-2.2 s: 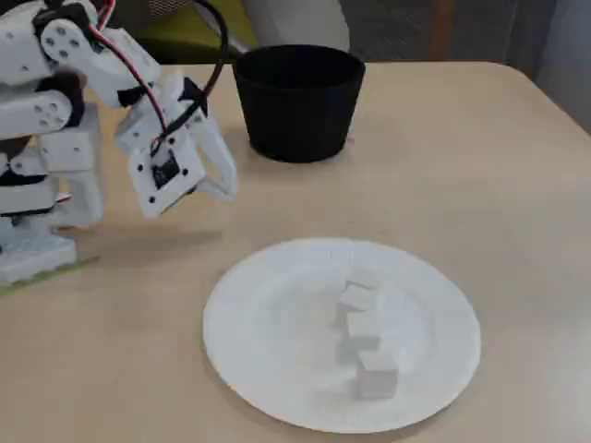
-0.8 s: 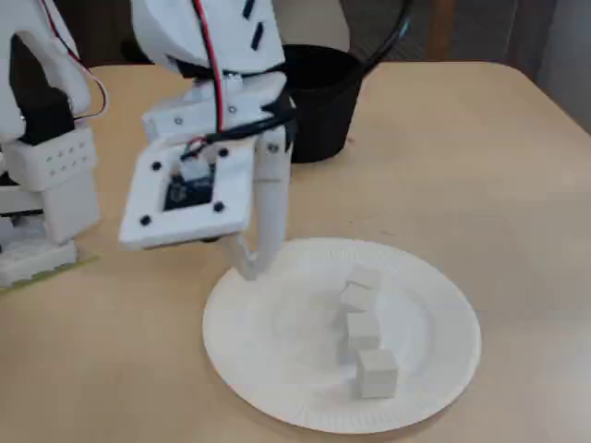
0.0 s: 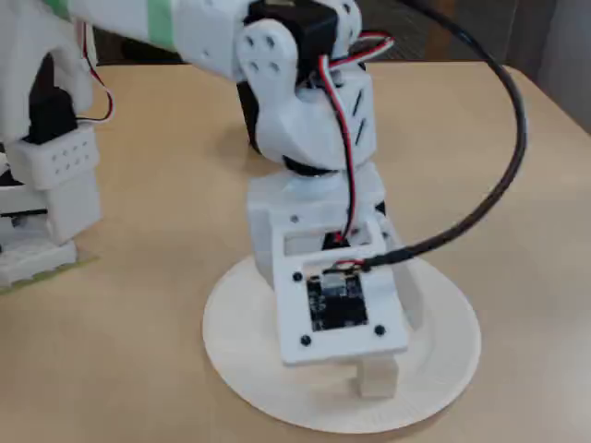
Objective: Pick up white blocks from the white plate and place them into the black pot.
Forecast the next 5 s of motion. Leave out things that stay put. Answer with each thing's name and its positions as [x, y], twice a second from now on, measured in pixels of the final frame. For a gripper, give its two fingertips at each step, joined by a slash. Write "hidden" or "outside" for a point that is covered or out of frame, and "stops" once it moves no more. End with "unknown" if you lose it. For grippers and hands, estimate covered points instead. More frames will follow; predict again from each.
white block: [377, 374] hidden hidden hidden [404, 278] hidden [300, 49] hidden hidden hidden hidden
gripper: [323, 341]/[410, 329] [329, 357]/[414, 349] [337, 374]/[405, 371] [348, 378]/[374, 378] [440, 104]/[468, 89] [318, 24]/[330, 12] [292, 70]/[304, 60] [322, 61]/[324, 60] [313, 167]/[313, 167] [305, 226]/[323, 228] [298, 252]/[363, 266]

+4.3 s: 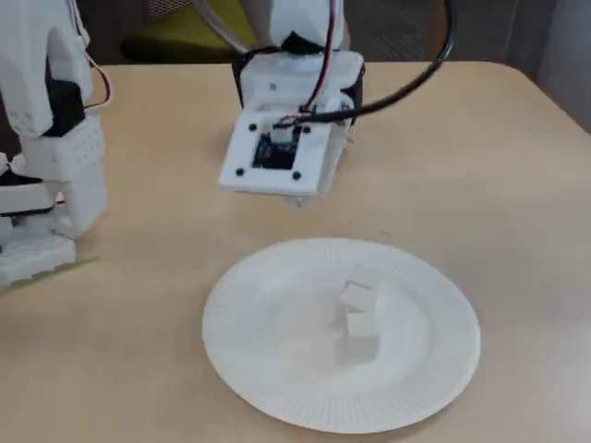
white block: [356, 305] [356, 305] [356, 305] [356, 305] [356, 305] [367, 268] [384, 97] [288, 23] [304, 44] hidden hidden
gripper: [302, 208]/[302, 208] [309, 235]/[370, 244] [290, 267]/[357, 287] [310, 288]/[383, 308] [331, 310]/[364, 318] [357, 300]/[380, 304] [386, 103]/[408, 94] [273, 42]/[285, 31] [299, 58]/[313, 42] [320, 61]/[320, 61] [331, 203]/[331, 203]

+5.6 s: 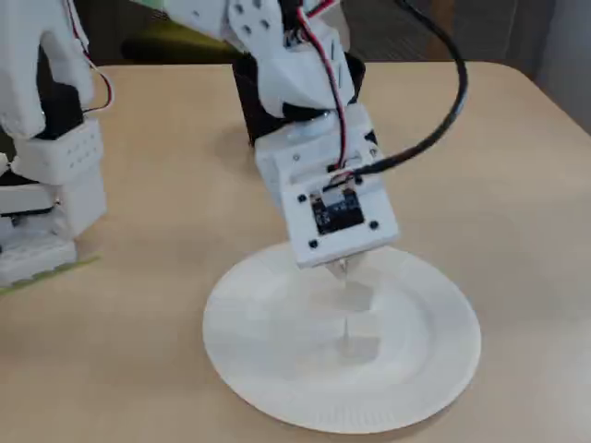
white block: [363, 336] [363, 336] [365, 314] [373, 206] [382, 98] [380, 17] [334, 46] [307, 64] hidden hidden hidden
gripper: [348, 274]/[348, 274] [327, 315]/[381, 307] [338, 331]/[403, 324] [346, 353]/[379, 350] [408, 259]/[433, 251] [361, 30]/[372, 14] [310, 62]/[318, 48] [297, 60]/[314, 27] [321, 158]/[321, 158] [330, 220]/[330, 220] [328, 250]/[386, 260]

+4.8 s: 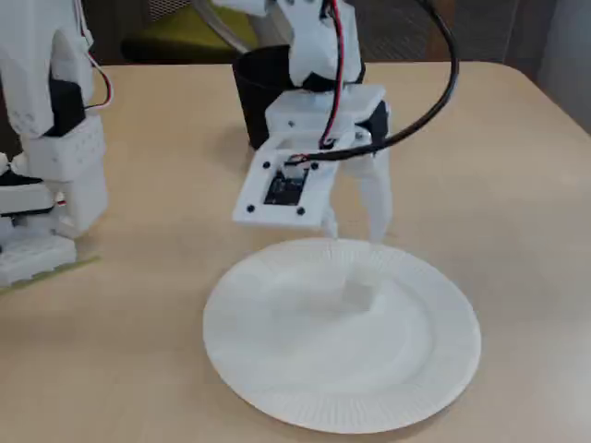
white block: [362, 288] [362, 288] [362, 288] [362, 288] [470, 208] hidden hidden [303, 97] hidden hidden hidden
gripper: [337, 240]/[372, 243] [320, 264]/[379, 281] [331, 285]/[384, 300] [353, 294]/[373, 300] [457, 230]/[481, 223] outside [295, 24]/[300, 7] [285, 56]/[291, 39] [304, 40]/[305, 39] [265, 68]/[265, 68] [245, 188]/[246, 188]

